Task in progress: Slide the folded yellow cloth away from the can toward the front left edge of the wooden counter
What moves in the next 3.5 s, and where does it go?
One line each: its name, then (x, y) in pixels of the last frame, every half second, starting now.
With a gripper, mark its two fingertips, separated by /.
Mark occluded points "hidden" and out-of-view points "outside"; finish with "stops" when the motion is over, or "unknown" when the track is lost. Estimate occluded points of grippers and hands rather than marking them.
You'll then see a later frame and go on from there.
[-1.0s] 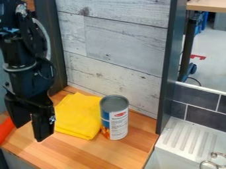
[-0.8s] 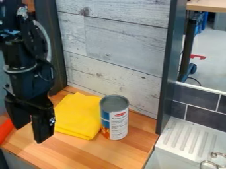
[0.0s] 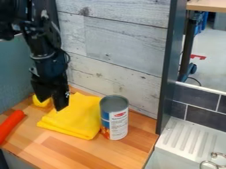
folded yellow cloth: (75, 116) (75, 116) (75, 116) (74, 117) (71, 124) (65, 134) (60, 140) (55, 145)
black robot gripper: (42, 102)/(58, 111) (52, 103)/(67, 110) (58, 108)/(72, 114) (59, 113)/(73, 120) (56, 122)/(70, 129) (48, 131)/(63, 139) (41, 136)/(57, 145) (36, 141)/(51, 151)

